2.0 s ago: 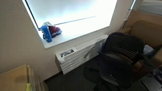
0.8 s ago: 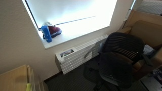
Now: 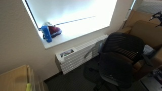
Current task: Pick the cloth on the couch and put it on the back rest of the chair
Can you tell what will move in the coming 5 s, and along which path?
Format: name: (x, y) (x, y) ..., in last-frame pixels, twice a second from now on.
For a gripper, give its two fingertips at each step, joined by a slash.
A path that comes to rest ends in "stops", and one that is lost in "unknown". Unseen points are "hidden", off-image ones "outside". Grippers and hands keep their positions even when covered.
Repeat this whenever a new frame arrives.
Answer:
gripper: (155, 27)/(150, 21) (154, 25)/(149, 19) (150, 32)/(147, 26) (150, 36)/(148, 31) (148, 41)/(146, 37) (149, 45)/(146, 42) (144, 44)/(143, 41) (141, 47)/(141, 45) (140, 46)/(141, 43) (137, 45)/(140, 43) (139, 45)/(141, 44)

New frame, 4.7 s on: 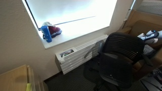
dark navy cloth: (129, 44) (129, 44) (130, 42) (132, 40) (133, 38) (135, 33) (138, 35) (141, 39) (143, 41) (139, 34) (139, 28)
gripper: (138, 45)/(141, 43) (140, 45)/(141, 45) (139, 46)/(139, 46) (139, 34)/(140, 34) (144, 22)/(144, 21) (146, 12)/(147, 12) (147, 11)/(147, 11) (159, 24)/(159, 24) (157, 27)/(157, 26) (154, 13)/(154, 13) outside

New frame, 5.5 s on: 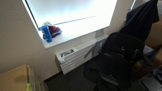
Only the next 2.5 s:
dark navy cloth: (137, 27) (136, 38) (135, 41) (136, 41) (137, 45) (137, 48)
gripper: outside (150, 22)/(150, 22) (142, 22)/(142, 22) (142, 23)/(142, 22) (148, 26)/(148, 26) (145, 38)/(145, 38)

